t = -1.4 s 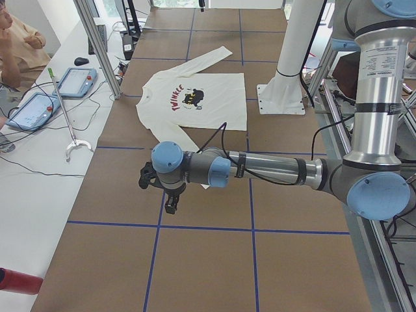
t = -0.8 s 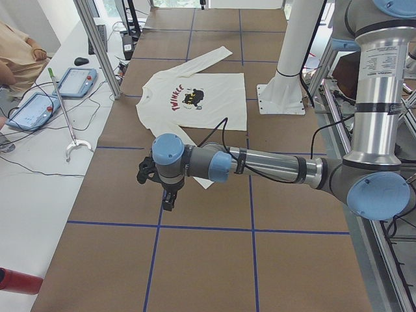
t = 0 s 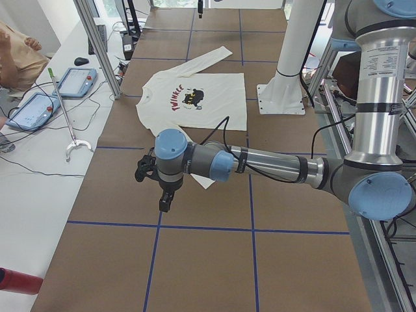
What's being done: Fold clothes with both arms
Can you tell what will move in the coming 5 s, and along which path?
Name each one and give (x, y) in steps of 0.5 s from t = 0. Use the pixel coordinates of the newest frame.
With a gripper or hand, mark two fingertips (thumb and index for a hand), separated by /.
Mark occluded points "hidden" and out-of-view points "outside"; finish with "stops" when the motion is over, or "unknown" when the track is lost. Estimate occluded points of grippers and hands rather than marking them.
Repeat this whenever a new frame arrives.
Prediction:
hand on the left: (5, 34)/(1, 30) (14, 36)/(13, 33) (23, 38)/(25, 36) (31, 40)/(37, 39) (30, 39)/(35, 37) (29, 33)/(34, 32) (27, 29)/(32, 27) (25, 27)/(31, 25) (31, 33)/(36, 32) (31, 34)/(35, 32) (29, 33)/(34, 29)
hand on the right: (30, 40)/(25, 42) (27, 38)/(22, 40) (25, 36)/(19, 38) (22, 34)/(16, 36) (19, 34)/(12, 38) (25, 32)/(20, 34) (27, 29)/(22, 30) (23, 25)/(18, 26) (21, 19)/(19, 17) (21, 19)/(18, 19) (25, 22)/(23, 21)
robot's left gripper: (166, 208)/(175, 186) (163, 202)/(173, 181) (164, 199)/(174, 178) (164, 198)/(174, 177) (164, 199)/(174, 178) stops
robot's right gripper: (201, 23)/(202, 19) (210, 40)/(211, 37) (217, 45)/(219, 42) (221, 46)/(224, 43) (222, 48)/(224, 45) (222, 48)/(224, 47) (222, 48)/(222, 48) (218, 43)/(218, 43) (197, 37)/(197, 37) (182, 57)/(182, 57) (179, 91)/(179, 91)

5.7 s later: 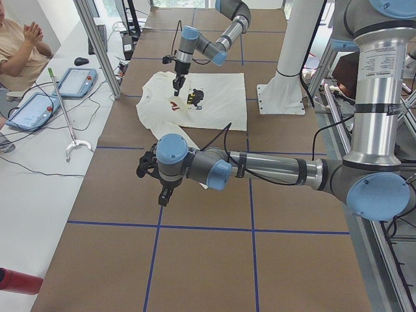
hand on the left: (26, 29)/(31, 23) (20, 25)/(23, 17) (24, 27)/(28, 22) (30, 30)/(35, 27) (29, 31)/(34, 28) (28, 31)/(32, 28) (25, 27)/(30, 25) (23, 23)/(28, 20) (21, 22)/(26, 18) (19, 22)/(24, 18) (18, 22)/(22, 18)
hand on the right: (33, 29)/(35, 23) (28, 24)/(29, 18) (26, 24)/(24, 19) (24, 23)/(20, 21) (23, 24)/(19, 22) (22, 25)/(18, 23) (23, 23)/(20, 20) (24, 21)/(22, 16) stops
robot's left gripper: (166, 201)/(175, 180) (168, 202)/(177, 181) (172, 199)/(180, 178) (189, 186)/(192, 168) (200, 182)/(199, 166) (202, 181)/(201, 168) (206, 183)/(204, 170) (205, 188)/(204, 176) (206, 190)/(204, 178) (205, 189)/(205, 182) (205, 179)/(205, 178)
robot's right gripper: (176, 96)/(176, 96) (171, 100)/(171, 99) (167, 99)/(172, 96) (174, 78)/(180, 76) (177, 60)/(183, 58) (179, 57)/(184, 55) stops

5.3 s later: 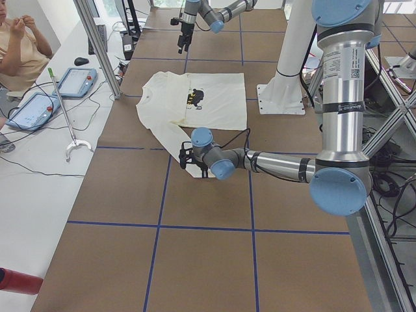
cream long-sleeved shirt: (188, 110) (188, 107) (189, 105) (189, 102) stops
robot's left gripper: (205, 171)/(205, 170) (194, 133)/(194, 133) (174, 91)/(174, 90) (155, 62)/(155, 61) (165, 62)/(165, 61) (169, 64)/(168, 63) (170, 64)/(170, 63) (172, 65)/(172, 61) (178, 65)/(177, 55) (187, 79)/(186, 68) (192, 94)/(191, 83)
robot's right gripper: (180, 54)/(185, 52) (181, 50)/(187, 48) (184, 44)/(189, 42) (189, 38)/(193, 36) (190, 30)/(195, 28) (191, 29)/(195, 28) (192, 30)/(196, 28) (191, 30)/(196, 28) (193, 33)/(198, 31) (207, 50)/(213, 48) (227, 66)/(234, 63)

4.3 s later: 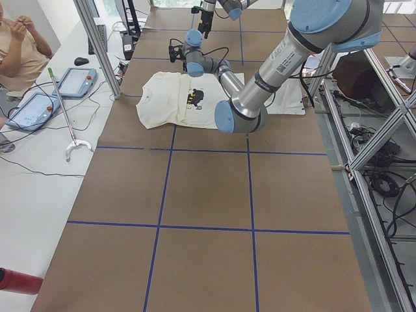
hand on the left: (18, 25)/(22, 23) (14, 24)/(18, 21) (11, 23)/(14, 19) (7, 22)/(10, 18) stops
robot's left gripper: (184, 73)/(182, 62) (190, 89)/(189, 78) (193, 94)/(192, 83) (193, 94)/(192, 83) (193, 94)/(192, 83) (192, 94)/(191, 83) (192, 94)/(191, 83) (203, 100)/(201, 89) (229, 123)/(226, 113) (241, 131)/(237, 124) (244, 132)/(241, 126)
robot's right gripper: (200, 42)/(205, 40) (219, 60)/(225, 58) (236, 71)/(243, 68) (240, 74)/(246, 71) (240, 76)/(246, 73) (240, 76)/(245, 74) (242, 75)/(242, 75) stops

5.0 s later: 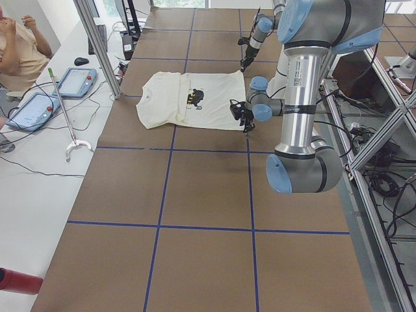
cream long-sleeved shirt: (191, 101) (191, 101) (191, 101) (191, 100) (191, 99) (192, 98) (187, 99) (181, 99) (179, 100) stops
robot's left gripper: (244, 132)/(240, 126) (247, 133)/(244, 127) (246, 130)/(245, 130) (247, 123)/(247, 123) (255, 110)/(255, 110) (243, 99)/(243, 99) (211, 99)/(211, 99) (189, 104)/(189, 104) (170, 113)/(170, 113) (162, 122)/(162, 122) (161, 122)/(161, 122)
robot's right gripper: (241, 72)/(241, 72) (241, 72)/(241, 72) (241, 72)/(241, 72) (241, 72)/(241, 72) (248, 67)/(248, 67) (236, 58)/(236, 58) (209, 56)/(209, 56) (190, 58)/(191, 58) (176, 66)/(176, 66) (169, 70)/(170, 70) (167, 70)/(167, 70)

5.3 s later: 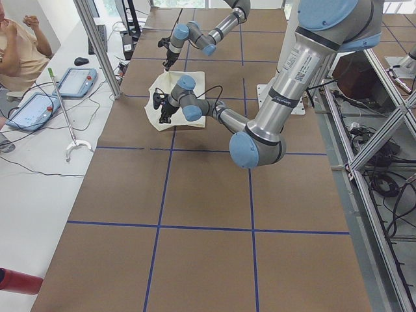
cream long-sleeved shirt: (176, 100) (176, 100) (176, 100) (176, 100) (176, 100) (176, 100) (192, 94) (214, 86) (226, 82) (228, 83) (231, 83)
robot's left gripper: (161, 122)/(161, 122) (158, 122)/(158, 116) (162, 121)/(161, 114) (162, 122)/(162, 115) (162, 123)/(162, 116) (162, 124)/(162, 117) (162, 123)/(162, 117) (168, 115)/(168, 108) (192, 104)/(190, 96) (215, 105)/(212, 97) (225, 113)/(221, 105)
robot's right gripper: (167, 71)/(167, 71) (165, 70)/(170, 67) (185, 66)/(193, 63) (195, 72)/(203, 70) (196, 75)/(204, 72) (198, 74)/(200, 74) (208, 67)/(208, 67) (248, 64)/(248, 64) (271, 68)/(273, 66) (252, 65)/(259, 60) (231, 58)/(240, 54)

